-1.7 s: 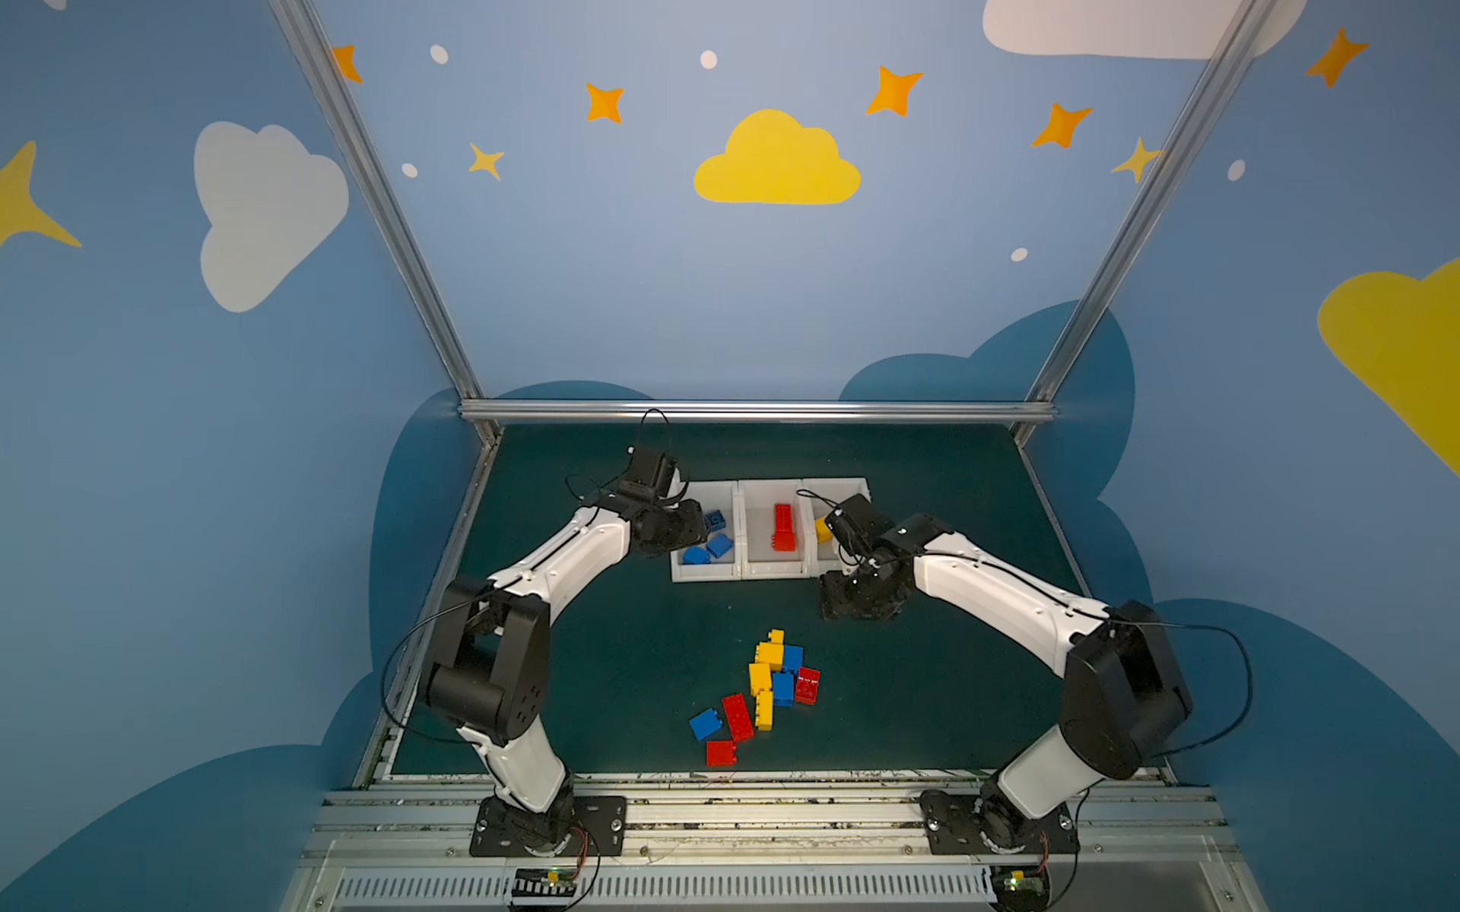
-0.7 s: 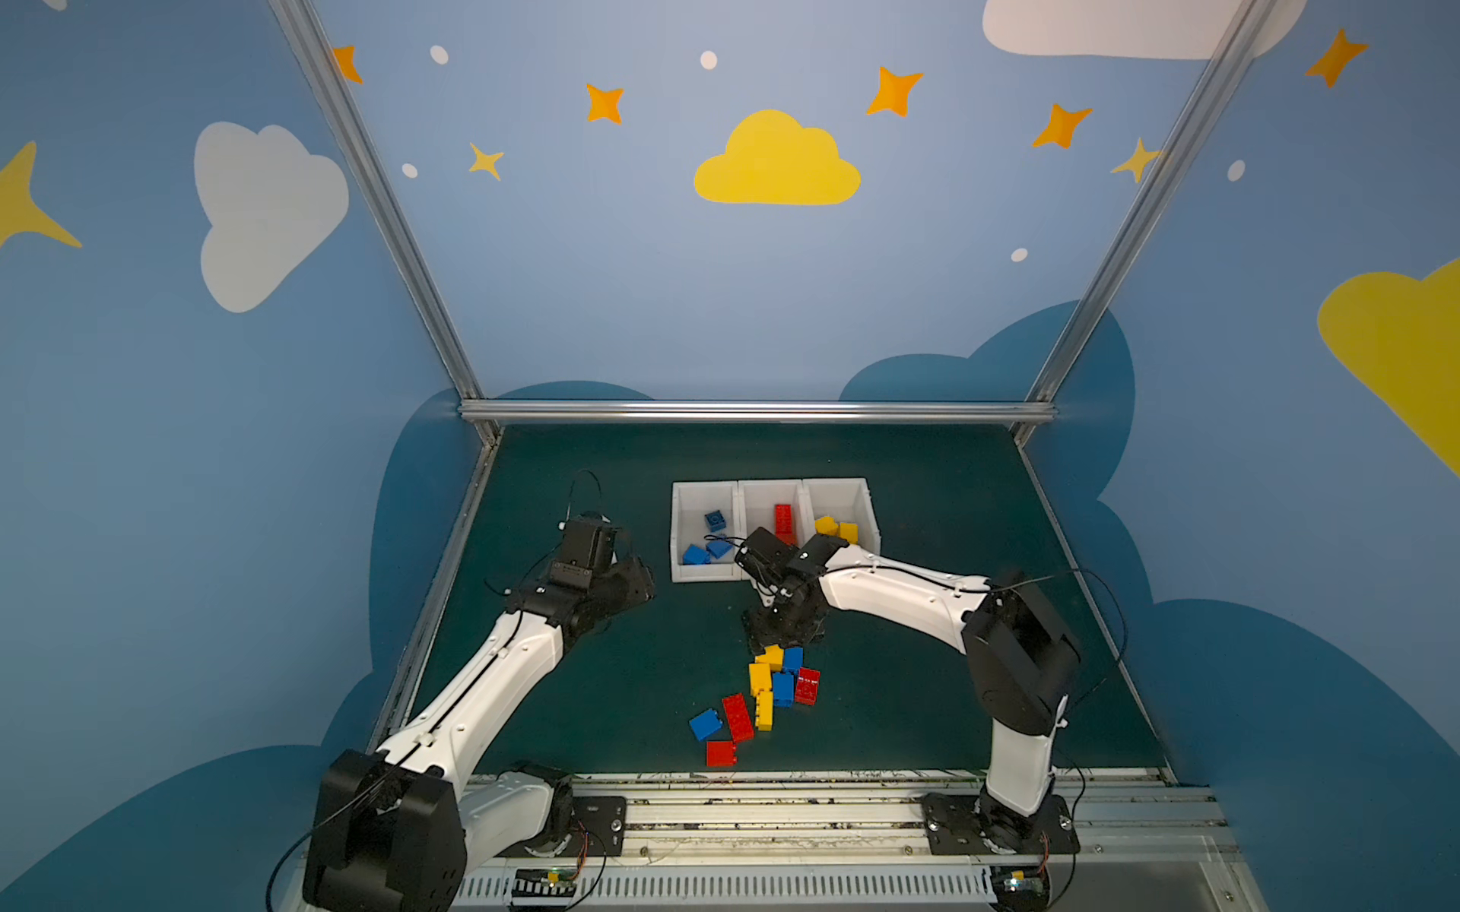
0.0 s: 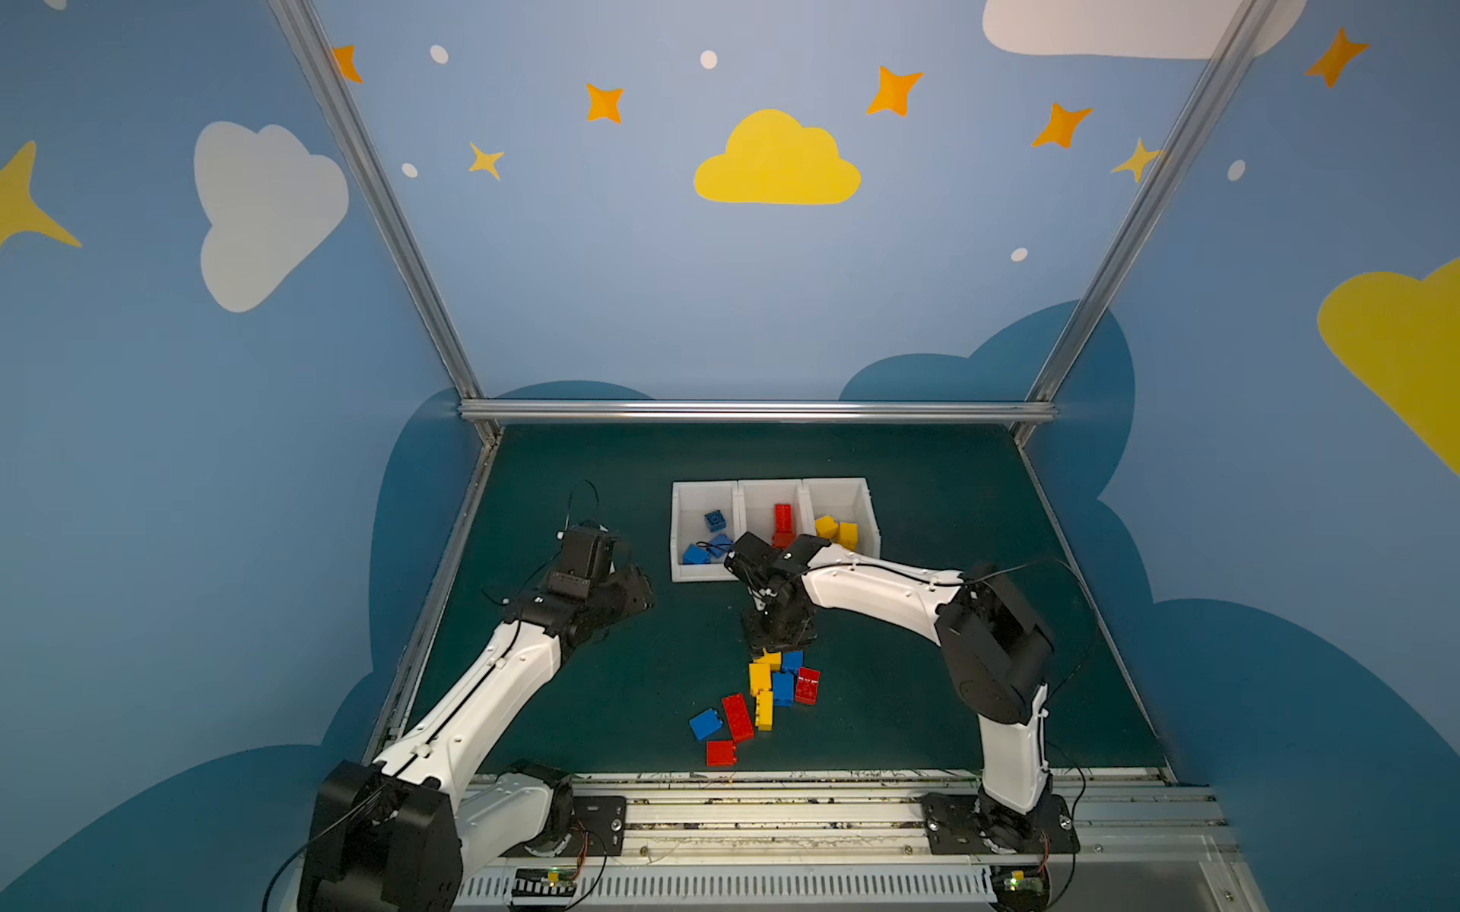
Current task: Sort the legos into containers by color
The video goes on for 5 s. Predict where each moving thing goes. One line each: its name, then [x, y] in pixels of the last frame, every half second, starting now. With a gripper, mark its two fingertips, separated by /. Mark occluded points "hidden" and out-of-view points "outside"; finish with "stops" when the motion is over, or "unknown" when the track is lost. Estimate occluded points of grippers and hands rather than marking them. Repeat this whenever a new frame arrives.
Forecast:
yellow lego brick: [771, 657] [803, 597] [835, 538] [857, 508] [848, 507] stops
yellow lego brick: [760, 679] [760, 680] [760, 681] [760, 682] [760, 682] [760, 682] [760, 682] [760, 682] [760, 682] [758, 683] [769, 651]
robot's left gripper: [622, 596]/[650, 585] [620, 598]/[649, 587] [619, 597]/[647, 585] [625, 608]/[653, 596] [627, 611]/[655, 598] [632, 612]/[660, 600] [693, 646]/[725, 641] [743, 660]/[775, 658] [744, 673]/[775, 672] stops
robot's right gripper: [752, 657]/[780, 653] [746, 649]/[768, 644] [783, 545]/[804, 543] [852, 503]/[872, 503] [840, 484]/[873, 488] [841, 493]/[874, 497] [855, 521]/[890, 526] [867, 559]/[902, 565] stops

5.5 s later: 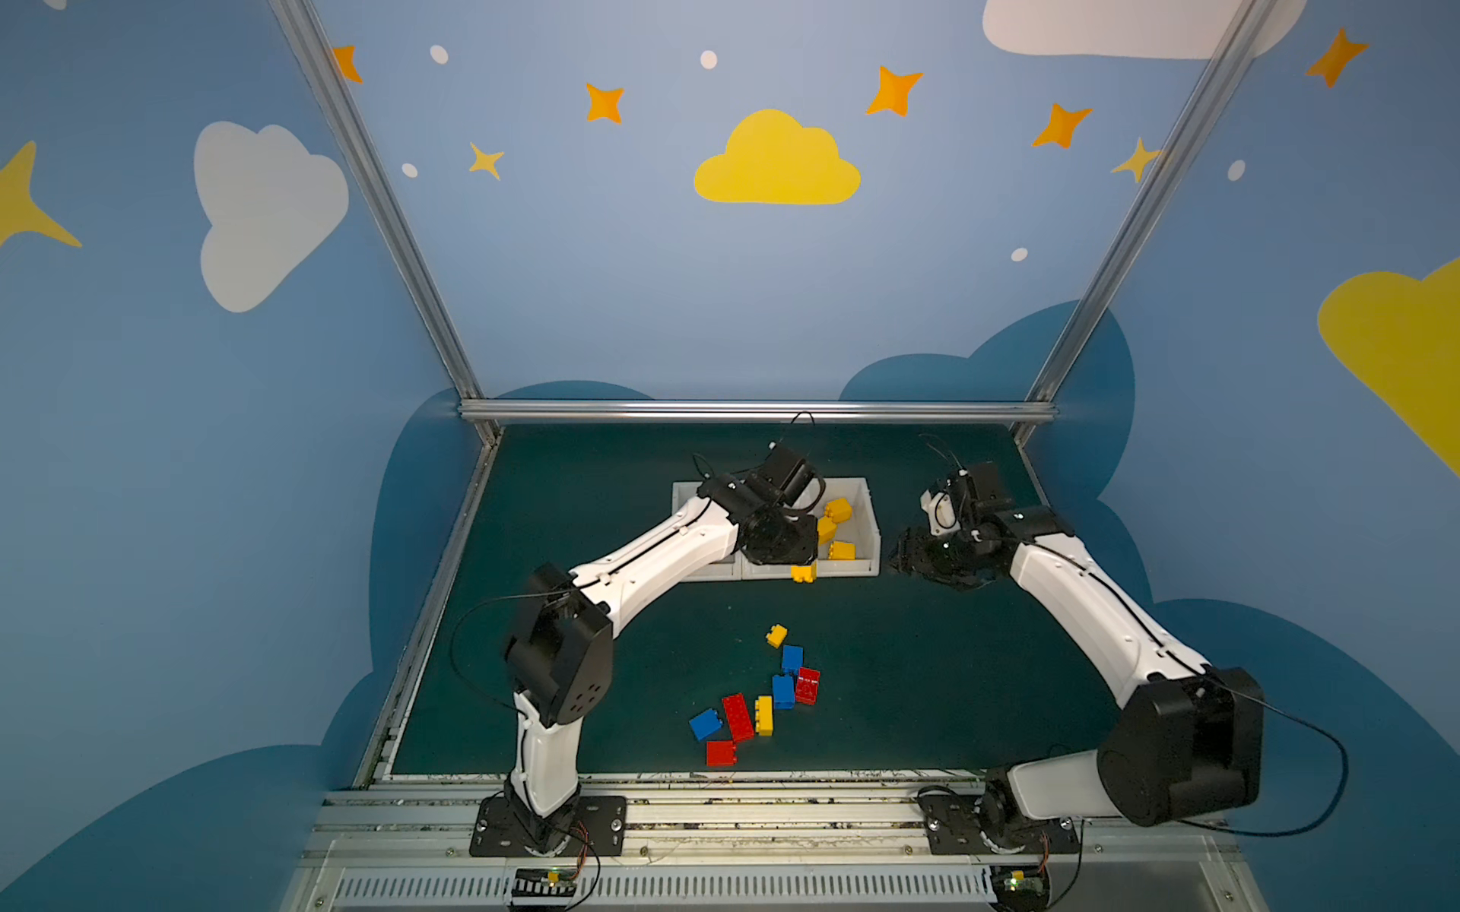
yellow lego brick: [803, 568] [842, 520] [846, 531] [846, 531] [846, 531] [846, 531] [846, 531] hidden hidden hidden hidden
blue lego brick: [782, 691] [782, 691] [782, 691] [782, 691] [782, 691] [782, 692] [782, 693] [775, 665] [761, 617] [748, 570] [716, 538]
robot's left gripper: [795, 553]/[811, 554] [835, 507]/[850, 506] [835, 505]/[859, 504] [802, 490]/[829, 489] [682, 524]/[709, 517] [629, 577]/[656, 566] [625, 592]/[652, 580] [625, 599]/[652, 586] [623, 598]/[650, 585] [621, 599]/[647, 585] [618, 619]/[643, 604]
robot's right gripper: [888, 562]/[921, 571] [911, 571]/[945, 583] [913, 576]/[948, 589] [901, 588]/[936, 598] [841, 634]/[877, 634] [778, 679]/[813, 671] [767, 684]/[795, 676] [769, 687]/[790, 681] [769, 676]/[785, 671] [736, 563]/[751, 559] [707, 520]/[720, 515]

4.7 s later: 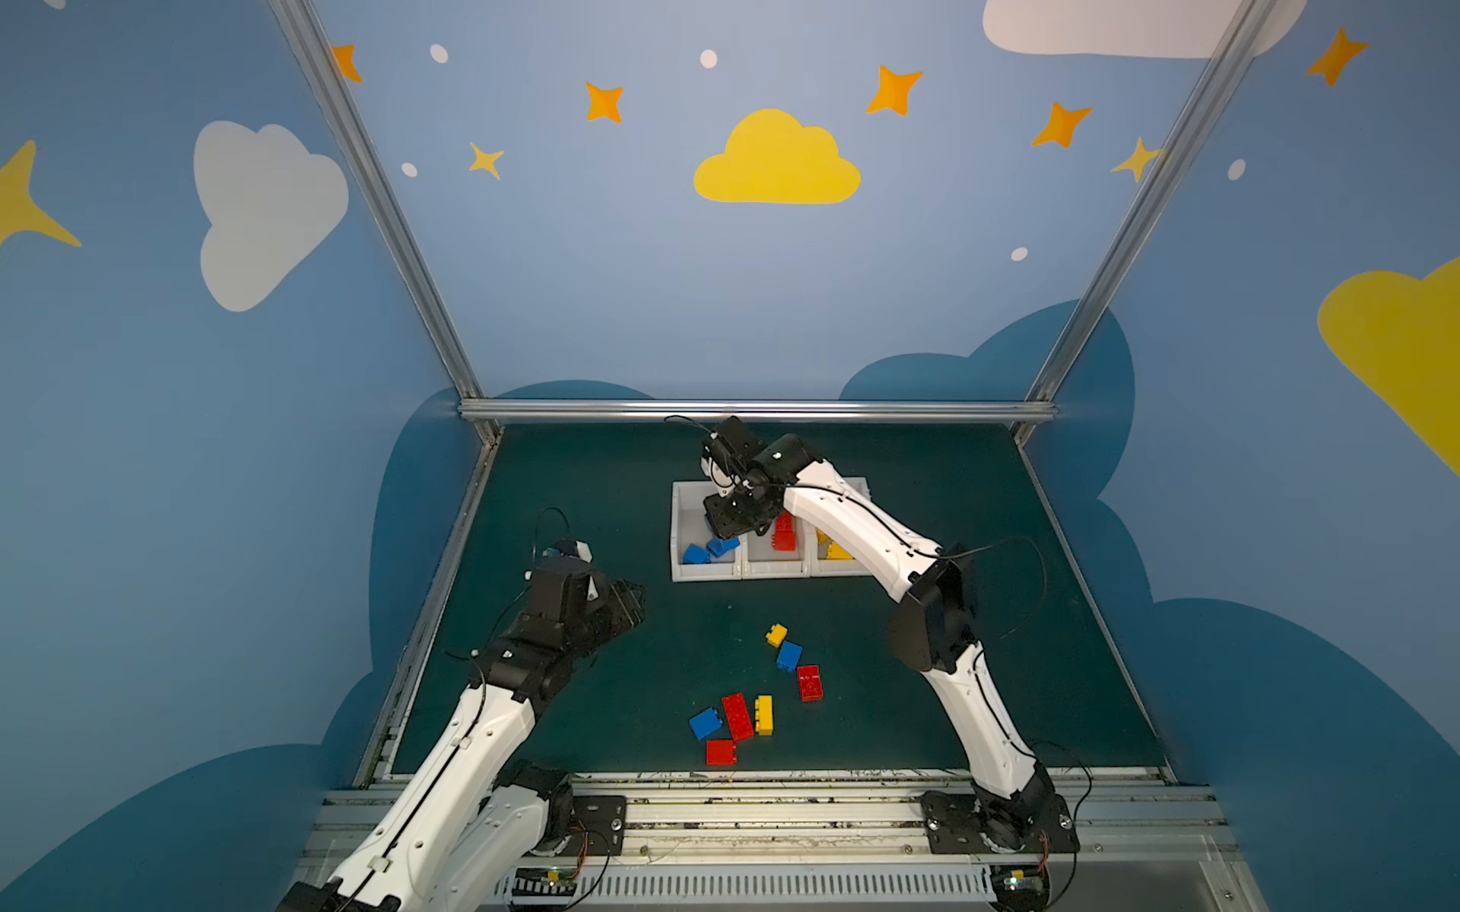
blue lego brick: [728, 540] [708, 536] [696, 534] stops
long yellow lego brick: [764, 716] [764, 716] [764, 716] [764, 716] [764, 716] [764, 716] [764, 716] [767, 717] [782, 711] hidden [837, 504]
robot's left gripper: [618, 606]/[645, 592] [618, 619]/[643, 604] [618, 620]/[643, 604] [631, 629]/[657, 615] [682, 671]/[714, 668] [752, 689]/[784, 695] [755, 702]/[785, 709] [757, 710]/[780, 715] [772, 707]/[784, 710] [826, 578]/[838, 581] [830, 490]/[840, 491]
robot's right gripper: [716, 531]/[730, 526] [694, 510]/[716, 502] [691, 505]/[718, 495] [738, 507]/[769, 496] [825, 566]/[861, 561] [859, 608]/[896, 605] [877, 614]/[914, 615] [888, 618]/[919, 620] [902, 614]/[928, 617] [923, 605]/[949, 611] [934, 601]/[959, 607]

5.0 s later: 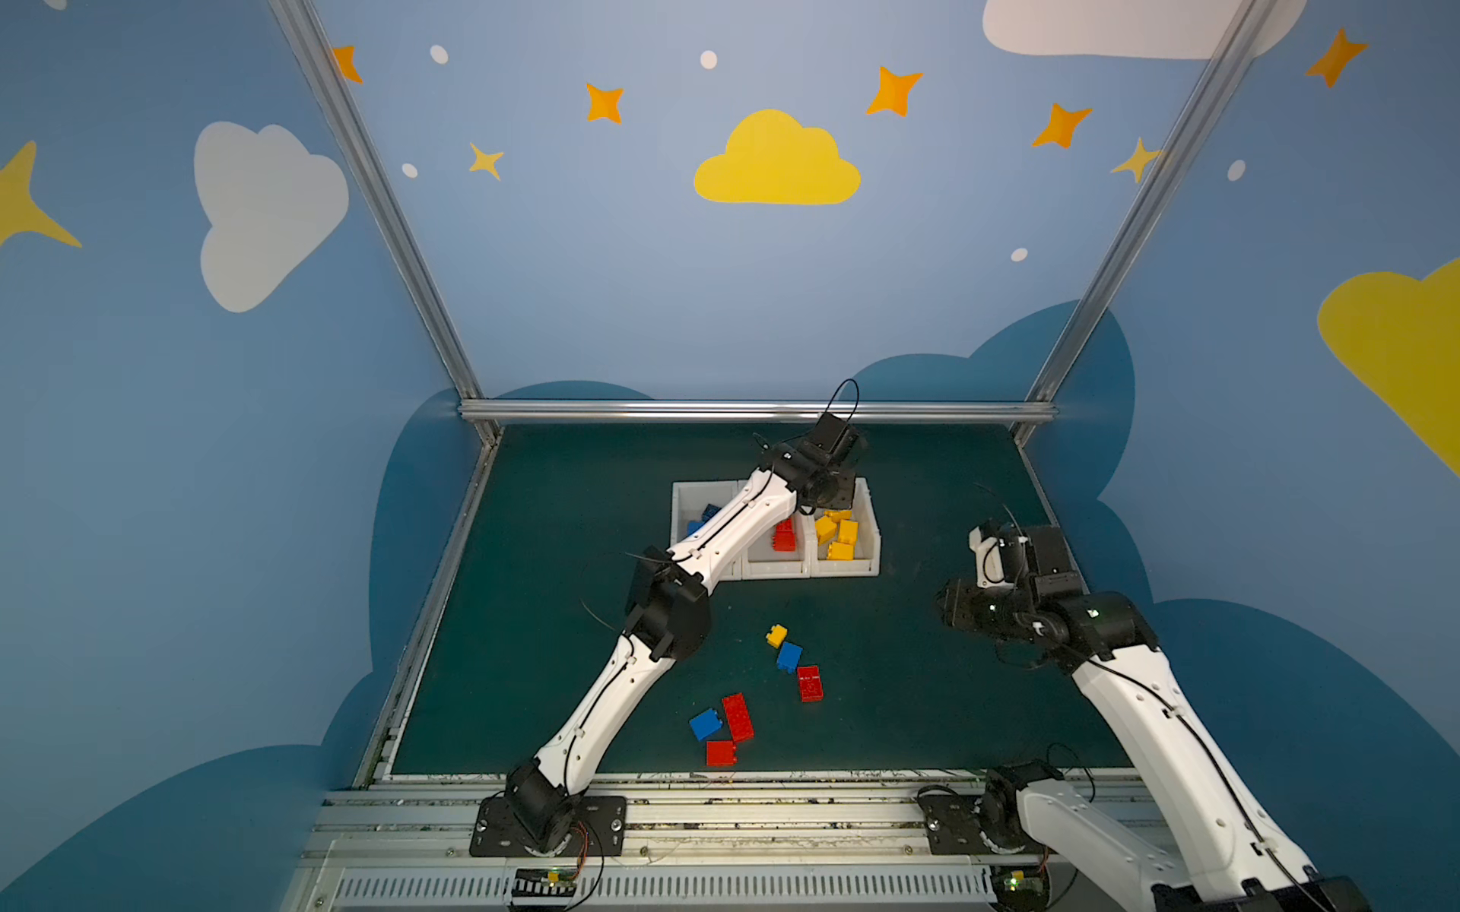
blue lego brick: [789, 657] [789, 657] [789, 657] [789, 657] [789, 657] [789, 657] [787, 659] [781, 663] [763, 631] [738, 576] [721, 543]
robot's left gripper: [830, 490]/[840, 491] [821, 492]/[843, 494] [803, 478]/[830, 482] [703, 530]/[733, 530] [647, 583]/[680, 579] [643, 583]/[677, 577] [647, 586]/[681, 580] [649, 586]/[684, 580] [631, 594]/[666, 586] [618, 617]/[652, 607] [620, 626]/[654, 615]
robot's right gripper: [934, 601]/[959, 607] [938, 606]/[973, 614] [921, 606]/[954, 613] [842, 609]/[873, 608] [794, 636]/[828, 627] [775, 643]/[809, 636] [769, 664]/[802, 658] [761, 664]/[784, 659] [758, 656]/[773, 650] [710, 532]/[724, 527] [694, 526]/[716, 515]

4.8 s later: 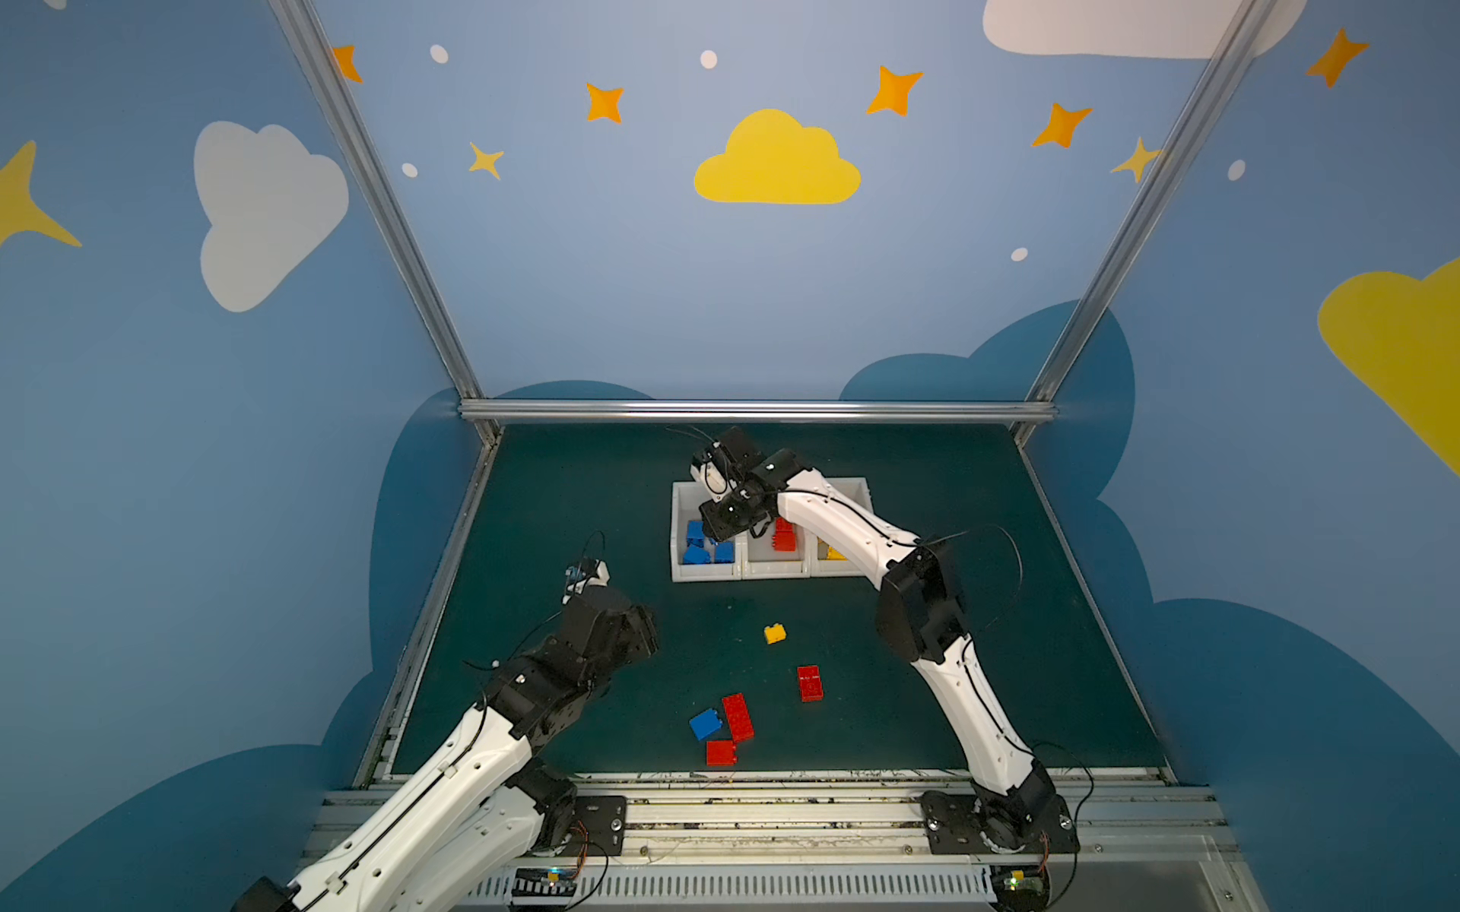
long red lego brick: [737, 718] [737, 718] [737, 718] [737, 718] [737, 718] [739, 720] [746, 720] [752, 719] [765, 661] [778, 568] [784, 536]
robot's left gripper: [619, 625]/[653, 614] [622, 627]/[655, 616] [632, 636]/[666, 627] [662, 666]/[699, 663] [733, 693]/[768, 693] [723, 706]/[760, 705] [740, 699]/[776, 700] [743, 707]/[769, 711] [761, 678]/[777, 683] [759, 524]/[774, 525] [759, 517]/[779, 518]
robot's right gripper: [705, 531]/[718, 526] [691, 524]/[716, 512] [695, 514]/[721, 502] [760, 540]/[790, 532] [832, 562]/[864, 561] [842, 571]/[875, 572] [847, 570]/[879, 571] [847, 574]/[879, 576] [861, 568]/[890, 571] [887, 574]/[917, 578] [893, 585]/[925, 588]

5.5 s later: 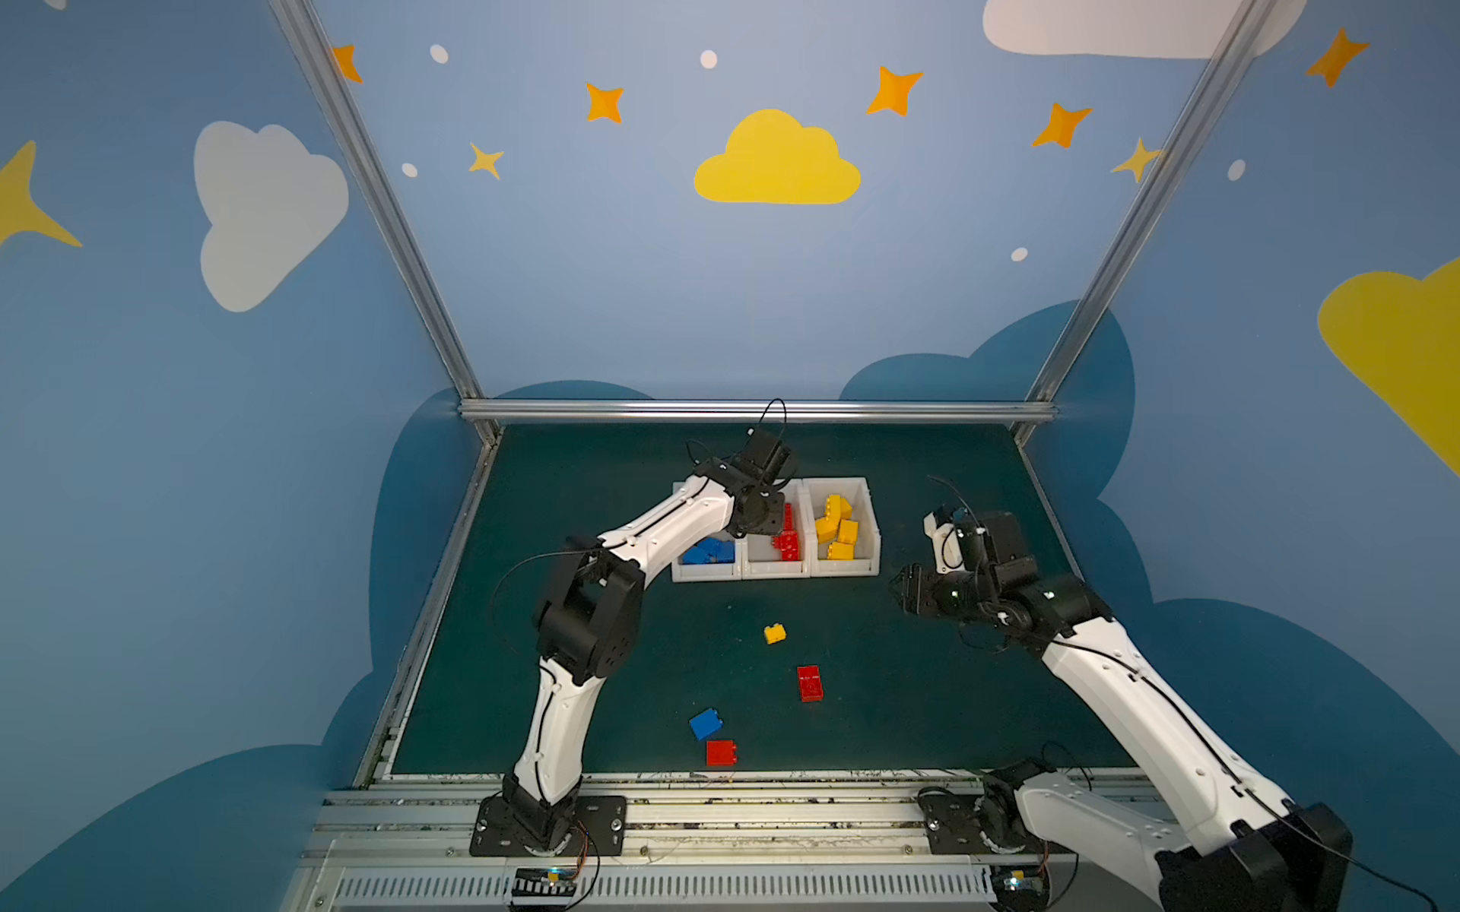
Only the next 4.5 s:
small yellow lego brick: [773, 634] [773, 634] [773, 634] hidden hidden hidden hidden [832, 508] stops
robot's left gripper: [748, 518]/[772, 520] [736, 516]/[761, 516] [694, 549]/[721, 547] [654, 583]/[683, 577] [637, 599]/[665, 591] [636, 602]/[664, 594] [636, 602]/[665, 594] [635, 613]/[664, 605] stops
robot's right gripper: [889, 586]/[922, 591] [852, 632]/[882, 632] [814, 669]/[846, 665] [770, 645]/[800, 637] [765, 646]/[789, 638] [769, 644]/[784, 638] [797, 554]/[813, 550] [822, 501]/[836, 500] stops

